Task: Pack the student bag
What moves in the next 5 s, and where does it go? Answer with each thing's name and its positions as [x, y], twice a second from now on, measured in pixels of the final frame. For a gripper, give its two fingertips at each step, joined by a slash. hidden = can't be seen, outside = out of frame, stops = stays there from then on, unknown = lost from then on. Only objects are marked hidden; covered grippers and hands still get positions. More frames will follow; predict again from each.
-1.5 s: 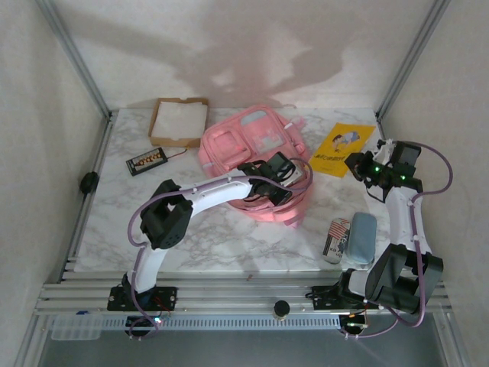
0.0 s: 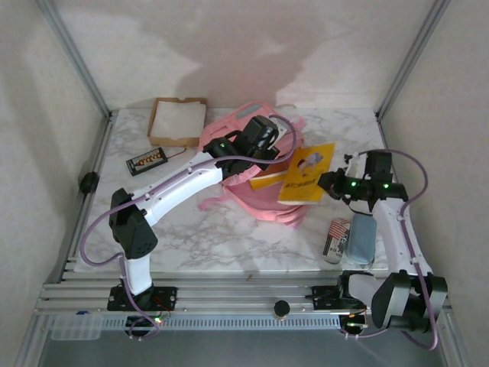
pink backpack: [255, 163] [255, 163] [255, 163] [254, 164] [255, 164] [258, 161] [259, 159] [259, 158] [265, 154] stops
yellow illustrated book: [307, 174] [291, 172] [275, 170] [264, 165] [261, 158] hidden hidden hidden hidden hidden hidden
robot's left gripper: [267, 144]/[267, 144] [259, 146]/[259, 146] [255, 144]/[255, 144] [256, 145]/[257, 145] [265, 149]/[266, 149] [289, 168]/[299, 170] [195, 157]/[205, 152] [187, 172]/[197, 165] [191, 175]/[200, 167] stops
robot's right gripper: [316, 183]/[317, 184] [278, 181]/[279, 182] [281, 171]/[296, 178] [276, 192]/[284, 195] [290, 176]/[297, 178] [315, 168]/[325, 172] [243, 203]/[256, 203] [217, 202]/[230, 204] [241, 192]/[254, 194] [233, 194]/[244, 198] [240, 192]/[250, 197]

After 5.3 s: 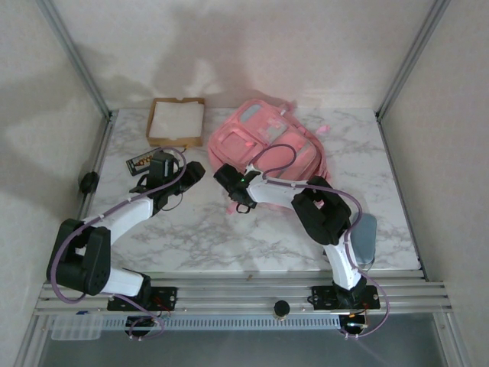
pink backpack: [268, 152] [268, 152] [268, 152] [269, 151] [269, 151] [268, 151] [262, 150] [255, 150] [255, 150] [249, 155] [239, 163]
robot's left gripper: [192, 177]/[202, 169] [193, 177]/[203, 168] [193, 177]/[203, 169] [197, 177]/[207, 168] [230, 187]/[235, 178] [236, 180]/[236, 180] [215, 169]/[216, 169] [234, 194]/[239, 181] [258, 200]/[260, 192] [249, 199]/[249, 198] [194, 196]/[195, 196]
robot's right gripper: [242, 193]/[249, 196] [246, 194]/[251, 196] [246, 194]/[251, 196] [247, 193]/[250, 194] [249, 194]/[251, 195] [256, 199]/[257, 200] [280, 204]/[282, 205] [270, 206]/[271, 206] [270, 207]/[271, 207] [284, 198]/[286, 199] [281, 192]/[282, 192]

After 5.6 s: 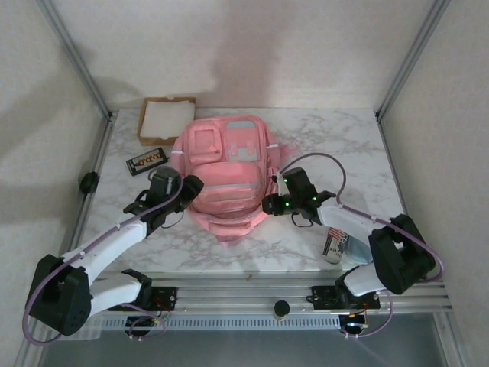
pink backpack: [226, 173] [226, 173] [226, 173] [226, 173] [222, 173] [214, 175] [213, 178] [213, 179] [211, 176] stops
robot's left gripper: [190, 194]/[199, 183] [193, 211]/[202, 196] [190, 222]/[197, 208] [191, 215]/[192, 212] [178, 211]/[179, 211] [156, 205]/[157, 204] [179, 212]/[185, 195] [197, 230]/[203, 216] [188, 223]/[189, 222] [183, 221]/[184, 221] [183, 221]/[184, 220]
robot's right gripper: [263, 205]/[270, 204] [259, 214]/[268, 211] [260, 210]/[265, 207] [264, 209]/[269, 206] [264, 209]/[265, 209] [260, 202]/[261, 201] [256, 205]/[256, 204] [256, 205]/[256, 205] [265, 194]/[265, 194] [260, 182]/[269, 181] [241, 162]/[253, 167]

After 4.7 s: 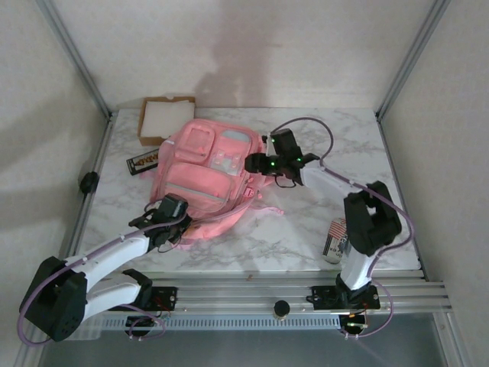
pink backpack: [209, 175] [208, 175] [238, 171] [240, 174] [237, 175] stops
shallow cardboard box: [167, 121] [167, 121] [196, 126] [196, 127] [196, 127] [196, 127] [196, 127] [195, 127] [194, 127] stops
robot's left gripper: [183, 221]/[184, 220] [184, 219]/[184, 219] [194, 192]/[195, 191] [214, 184]/[228, 178] [266, 209]/[279, 206] [267, 198]/[277, 195] [262, 195]/[273, 192] [262, 196]/[268, 195] [262, 194]/[263, 193] [256, 197]/[256, 196] [235, 206]/[236, 206]
robot's right gripper: [247, 166]/[259, 167] [243, 160]/[246, 161] [275, 169]/[276, 170] [276, 172]/[276, 173] [274, 173]/[274, 174] [272, 173]/[273, 174] [271, 173]/[272, 173] [271, 172]/[271, 173] [271, 172]/[271, 173] [271, 169]/[271, 170] [269, 164]/[270, 165]

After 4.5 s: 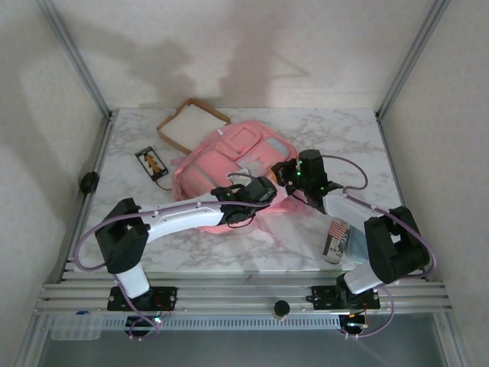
pink backpack: [233, 175] [235, 173] [237, 170] [240, 169] [242, 168] [244, 167] [254, 168] stops
shallow cardboard box: [193, 128] [190, 128] [188, 128] [186, 128] stops
robot's left gripper: [256, 196]/[257, 196] [236, 206]/[236, 206] [223, 210]/[223, 209] [229, 211]/[230, 211] [230, 211]/[230, 211] [223, 206]/[224, 206] [202, 198]/[202, 198] [236, 197]/[237, 196] [238, 203]/[239, 203] [236, 201]/[239, 201] [228, 192]/[240, 190]
robot's right gripper: [271, 169]/[271, 170] [269, 164]/[270, 165] [277, 156]/[280, 161] [255, 186]/[264, 196] [248, 193]/[251, 196] [261, 187]/[261, 188] [292, 173]/[292, 174] [286, 165]/[291, 174] [266, 177]/[274, 191] [253, 186]/[254, 187] [255, 176]/[256, 177]

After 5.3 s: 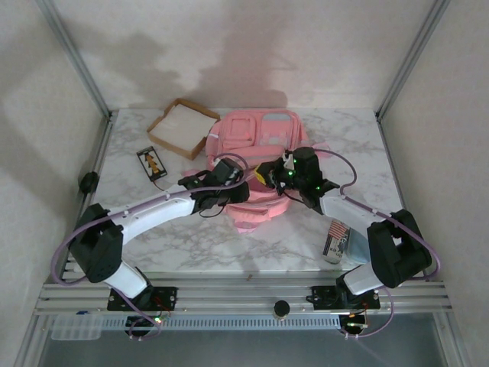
pink backpack: [256, 164] [256, 164] [256, 164] [256, 164] [256, 164] [260, 160] [264, 156] stops
flag-print glasses case: [336, 241] [336, 241] [336, 241] [336, 241] [336, 241] [336, 241] [336, 241] [336, 241] [335, 240] [327, 237] [306, 229]
blue pencil case: [361, 238] [361, 238] [361, 238] [361, 238] [361, 238] [361, 238] [361, 238] [361, 238] [358, 237] [348, 230] [323, 207]
robot's left gripper: [232, 192]/[245, 190] [239, 193]/[243, 192] [239, 193]/[241, 193] [228, 191]/[228, 191] [211, 176]/[211, 176] [217, 173]/[218, 173] [226, 170]/[227, 170] [212, 176]/[225, 175] [228, 195]/[244, 193] stops
robot's right gripper: [255, 171]/[255, 172] [255, 170]/[256, 171] [256, 171]/[257, 172] [260, 170]/[261, 171] [265, 171]/[265, 172] [271, 164]/[271, 165] [287, 156]/[287, 157] [304, 152]/[314, 165] [371, 196]/[382, 223] [348, 211]/[355, 238] [331, 185]/[342, 209]

